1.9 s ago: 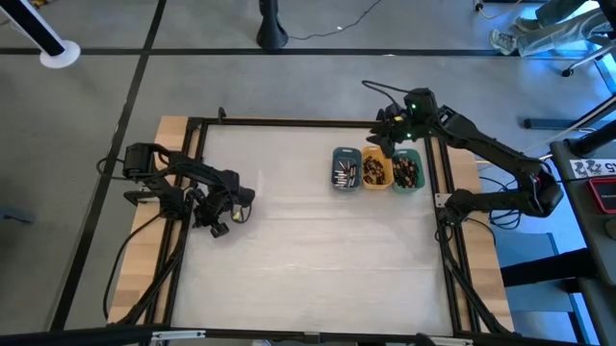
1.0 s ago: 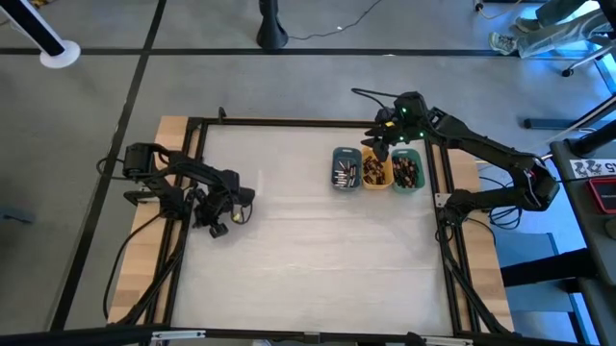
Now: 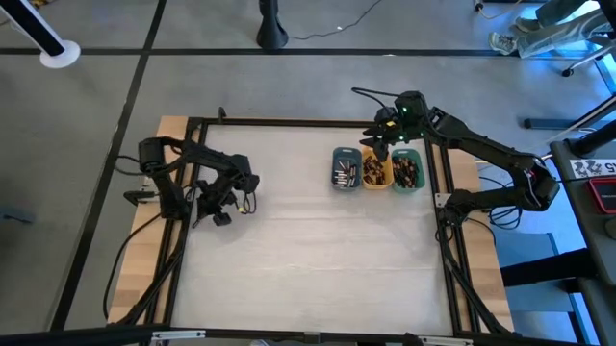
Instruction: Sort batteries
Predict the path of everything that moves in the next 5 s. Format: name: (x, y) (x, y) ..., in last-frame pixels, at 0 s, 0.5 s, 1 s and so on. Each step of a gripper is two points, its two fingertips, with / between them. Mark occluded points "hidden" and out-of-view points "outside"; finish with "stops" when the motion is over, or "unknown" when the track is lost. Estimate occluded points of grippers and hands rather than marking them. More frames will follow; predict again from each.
small dark battery: (195, 223) (195, 223) (195, 223) (195, 223) (197, 225) (206, 224) (238, 205) (271, 186) (300, 166) (315, 145) (322, 148)
robot's left gripper: (198, 219)/(198, 219) (201, 219)/(201, 220) (198, 216)/(204, 223) (193, 222)/(200, 229) (196, 226)/(199, 228) (198, 226)/(202, 229) (208, 224)/(208, 224) (249, 203)/(249, 203) (303, 158)/(303, 159) (313, 136)/(313, 137) (323, 146)/(323, 147)
robot's right gripper: (360, 141)/(363, 133) (362, 146)/(365, 138) (363, 146)/(366, 138) (364, 149)/(367, 140) (364, 149)/(367, 141) (364, 149)/(367, 141) (364, 149)/(367, 141) (361, 145)/(365, 137) (349, 155)/(347, 146) (331, 141)/(333, 128) (325, 155)/(327, 143)

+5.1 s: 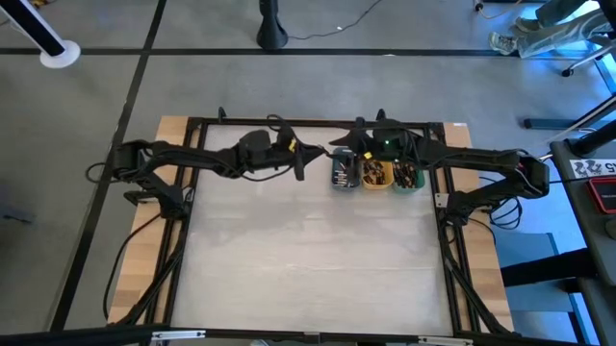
small dark battery: (323, 150) (325, 155) (325, 160) (326, 161) (327, 161) (327, 161) (326, 163) (325, 166) (340, 169) (358, 172) (365, 173)
robot's left gripper: (324, 149)/(324, 149) (324, 152)/(324, 153) (324, 158)/(324, 159) (326, 161)/(326, 162) (325, 161)/(325, 162) (326, 160)/(326, 161) (326, 162)/(326, 162) (325, 163)/(326, 164) (320, 158)/(323, 164) (303, 150)/(308, 156) (301, 152)/(307, 158)
robot's right gripper: (327, 155)/(329, 143) (326, 163)/(328, 152) (324, 165)/(326, 155) (325, 162)/(326, 159) (333, 159)/(335, 151) (327, 175)/(327, 161) (324, 173)/(324, 163) (324, 170)/(324, 167) (327, 164)/(327, 163) (373, 149)/(374, 147) (376, 156)/(377, 155)

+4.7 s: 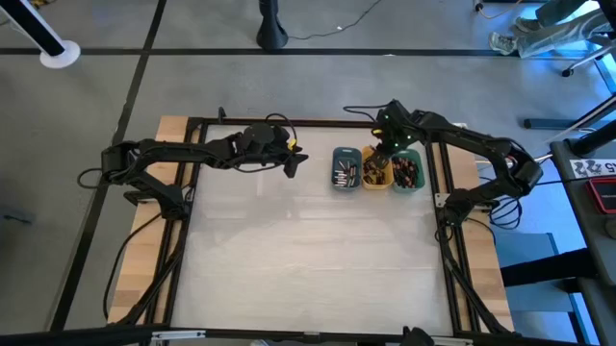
robot's left gripper: (303, 150)/(308, 157) (299, 154)/(304, 161) (298, 153)/(304, 160) (298, 153)/(304, 160) (275, 147)/(282, 152) (245, 136)/(250, 142) (222, 144)/(223, 151) (220, 145)/(221, 152) (204, 151)/(204, 164) stops
robot's right gripper: (375, 154)/(376, 152) (377, 157)/(377, 156) (377, 161)/(379, 159) (376, 161)/(380, 157) (370, 142)/(374, 138) stops

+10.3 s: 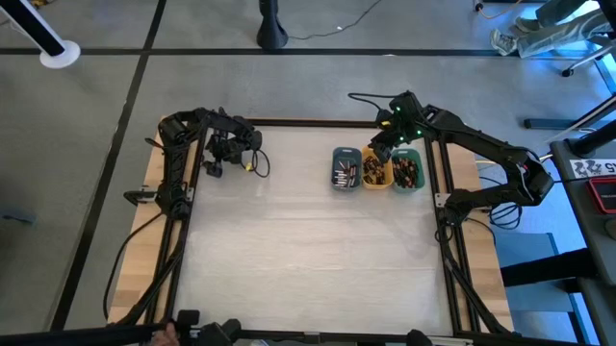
robot's left gripper: (204, 149)/(201, 164) (204, 149)/(200, 164) (204, 149)/(201, 164) (204, 149)/(200, 164) (203, 149)/(201, 164) (203, 149)/(200, 164) (200, 149)/(196, 163) (216, 143)/(217, 158) (230, 171)/(245, 178) (235, 171)/(252, 176) (234, 161)/(251, 163)

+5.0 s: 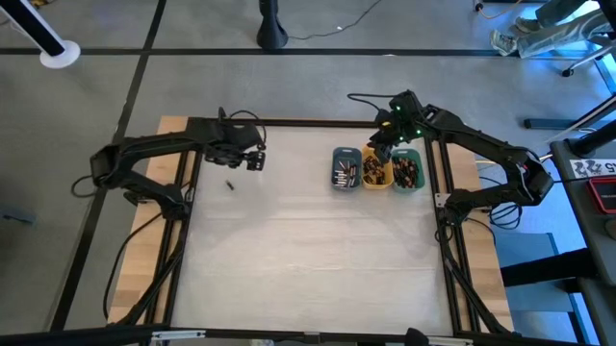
robot's left gripper: (234, 161)/(251, 163) (237, 159)/(254, 163) (242, 159)/(260, 161) (243, 162)/(260, 156) (250, 166)/(266, 160) (235, 177)/(251, 170) (230, 193)/(244, 184) (225, 192)/(239, 182) (226, 186)/(237, 178) (225, 190)/(234, 184) (227, 188)/(233, 185)

